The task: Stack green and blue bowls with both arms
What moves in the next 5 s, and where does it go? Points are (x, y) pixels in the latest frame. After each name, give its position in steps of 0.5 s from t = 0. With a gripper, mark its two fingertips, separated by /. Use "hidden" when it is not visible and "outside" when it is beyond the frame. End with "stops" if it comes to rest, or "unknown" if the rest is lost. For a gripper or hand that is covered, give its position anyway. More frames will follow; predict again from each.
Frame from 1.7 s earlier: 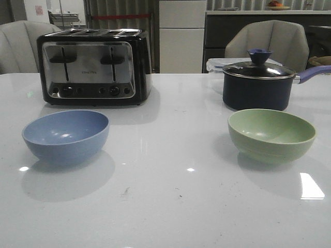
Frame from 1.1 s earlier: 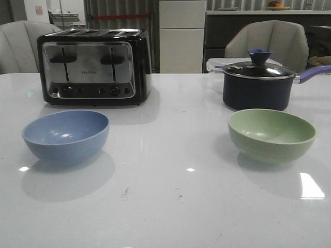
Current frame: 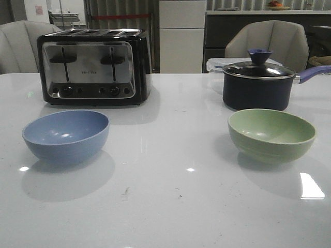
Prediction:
green bowl: (272, 136) (272, 136) (272, 136) (272, 136) (272, 136) (264, 121) (220, 130) (177, 157) (177, 163) stops
robot's right gripper: outside outside outside (314, 117)/outside (290, 138)/(319, 143) (296, 137)/(307, 139) (226, 119)/(236, 119) (201, 158)/(211, 156) (201, 112)/(217, 109) (288, 62)/(308, 56) outside

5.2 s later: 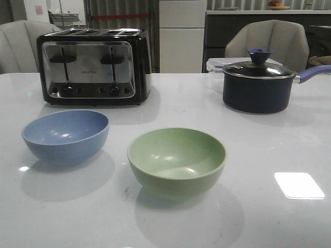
blue bowl: (66, 137) (66, 137) (65, 137) (62, 137) (83, 104) (152, 63) (177, 119) (176, 148) stops
robot's left gripper: outside outside/(6, 107) (7, 138)/(42, 138) (25, 141)/(41, 141) (38, 116)/(45, 116) (118, 56)/(125, 56) (144, 108)/(150, 110) (139, 130)/(158, 135) (82, 50)/(102, 55) outside outside

